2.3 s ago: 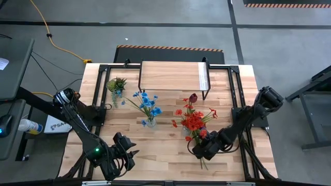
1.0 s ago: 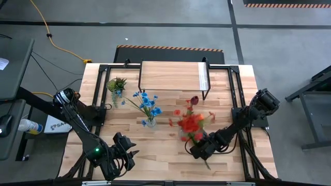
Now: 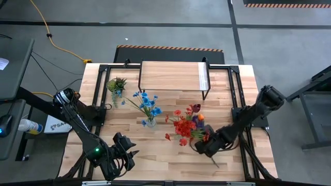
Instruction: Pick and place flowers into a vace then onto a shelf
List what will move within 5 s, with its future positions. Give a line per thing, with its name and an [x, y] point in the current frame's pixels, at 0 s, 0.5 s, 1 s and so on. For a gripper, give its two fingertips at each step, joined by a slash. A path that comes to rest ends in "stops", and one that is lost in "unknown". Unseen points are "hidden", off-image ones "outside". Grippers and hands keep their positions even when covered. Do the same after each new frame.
purple flower bunch: [202, 132] [211, 124] [219, 116] [220, 104] [221, 73] [210, 76] [194, 87] [178, 98] [157, 106] [136, 115] [124, 120]
robot's left gripper: [136, 145]/[139, 151] [136, 145]/[139, 151] [136, 145]/[139, 151] [136, 145]/[139, 151] [137, 147]/[141, 153] [140, 144]/[143, 150] [137, 131]/[139, 138] [134, 131]/[133, 142] [133, 138]/[130, 149] [134, 137]/[131, 149] [134, 133]/[133, 144]
robot's right gripper: [203, 142]/[204, 142] [217, 132]/[217, 132] [225, 127]/[226, 127] [228, 116]/[228, 116] [220, 86]/[220, 86] [220, 63]/[220, 63] [193, 93]/[193, 92] [172, 117]/[171, 117] [159, 134]/[159, 134] [137, 130]/[137, 130] [127, 134]/[127, 134]

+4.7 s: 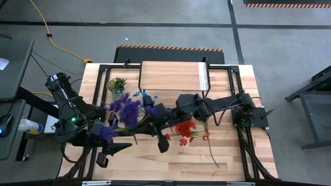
purple flower bunch: [128, 118] [122, 120] [121, 118] [121, 117] [121, 119] [121, 125] [122, 119] [119, 111] [119, 107] [125, 112] [124, 111]
robot's left gripper: [134, 135]/[132, 146] [134, 131]/[133, 142] [134, 130]/[133, 137] [133, 133]/[133, 135] [133, 132]/[133, 134] [133, 131]/[133, 133] [133, 129]/[133, 130] [130, 125]/[130, 127] [130, 124]/[130, 125] [134, 131]/[135, 132] [131, 123]/[131, 124]
robot's right gripper: [130, 130]/[130, 130] [126, 132]/[126, 132] [126, 132]/[126, 131] [126, 133]/[126, 133] [127, 134]/[126, 133] [128, 138]/[126, 132] [128, 137]/[127, 129] [131, 132]/[130, 124] [139, 128]/[137, 119] [161, 119]/[159, 110] [166, 117]/[164, 109]

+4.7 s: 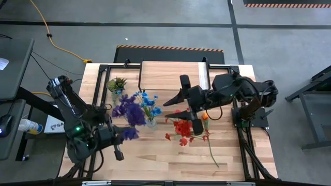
purple flower bunch: [128, 116] [122, 107] [121, 98] [123, 95] [126, 97] [131, 99] [133, 99] [134, 100] [136, 101] stops
robot's left gripper: [135, 128]/[135, 129] [129, 124]/[130, 125] [130, 116]/[130, 117] [134, 113]/[134, 114] [138, 116]/[139, 117] [142, 117]/[142, 117] [144, 116]/[144, 116] [145, 115]/[145, 116] stops
robot's right gripper: [165, 116]/[163, 106] [167, 117]/[165, 108] [170, 118]/[168, 110] stops

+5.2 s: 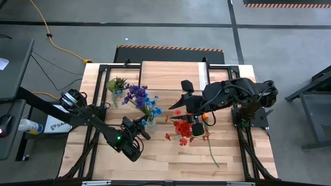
purple flower bunch: [138, 102] [142, 102] [139, 102] [141, 102] [143, 103] [145, 103] [144, 103] [150, 102] stops
blue flower bunch: [145, 107] [146, 108] [147, 107] [148, 108] [149, 109] [150, 109] [150, 109] [154, 108] stops
robot's left gripper: [147, 115]/[148, 116] [148, 116]/[149, 117] [147, 115]/[148, 116] [147, 116]/[148, 116] [148, 118]/[149, 118] [148, 119]/[150, 120] [148, 119]/[151, 120] [147, 118]/[152, 122] [146, 121]/[151, 125] [146, 120]/[150, 123] [142, 125]/[145, 129]

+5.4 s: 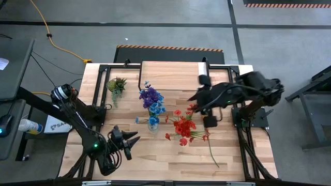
robot's left gripper: [138, 132]/[140, 137] [137, 135]/[140, 140] [138, 138]/[141, 143] [139, 139]/[141, 143] [139, 141]/[141, 145] stops
robot's right gripper: [188, 109]/[187, 102] [221, 105]/[220, 99] [233, 133]/[231, 127] [236, 173]/[235, 166] outside outside [215, 185]/[215, 184] [233, 164]/[233, 164] [232, 139]/[232, 139] [220, 144]/[221, 143] [211, 136]/[213, 132]

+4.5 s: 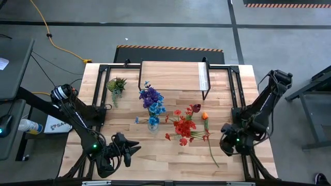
orange tulip: [208, 137] [208, 137] [208, 137] [208, 137] [208, 137] [209, 137] [213, 136] [216, 134] [224, 131] [229, 121] [226, 100]
robot's right gripper: [220, 144]/[221, 143] [211, 136]/[213, 132] [208, 134]/[212, 131] [207, 138]/[212, 134] [205, 135]/[210, 131] [208, 132]/[212, 129] [210, 131]/[211, 131] [214, 130]/[214, 130] [220, 127]/[220, 126] [224, 115]/[225, 115] [221, 95]/[221, 95]

